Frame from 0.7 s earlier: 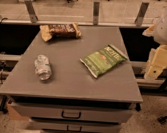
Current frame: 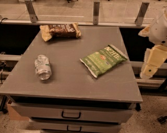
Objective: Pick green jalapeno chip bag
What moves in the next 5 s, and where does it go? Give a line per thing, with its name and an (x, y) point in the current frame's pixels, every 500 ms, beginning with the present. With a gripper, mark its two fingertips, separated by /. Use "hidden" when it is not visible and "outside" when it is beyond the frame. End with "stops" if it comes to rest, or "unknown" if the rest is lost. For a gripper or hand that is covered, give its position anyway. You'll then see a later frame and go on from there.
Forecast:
green jalapeno chip bag: (104, 61) (104, 61) (104, 61) (103, 60) (99, 59) (99, 59) stops
robot gripper with cream fingers: (142, 77)/(139, 34) (128, 71)/(126, 35) (120, 69)/(119, 39) (115, 67)/(115, 44) (112, 61)/(112, 49) (111, 59)/(111, 50) (111, 56)/(110, 51) (110, 55)/(108, 53) (109, 60)/(108, 48) (109, 66)/(109, 40) (107, 68)/(108, 43)

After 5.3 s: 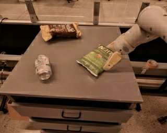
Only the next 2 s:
green jalapeno chip bag: (97, 60) (95, 58) (95, 55) (93, 49) (90, 43)
robot gripper with cream fingers: (104, 69)/(106, 48) (102, 65)/(104, 51) (102, 60)/(103, 52) (101, 54)/(103, 45) (99, 48)/(101, 39)

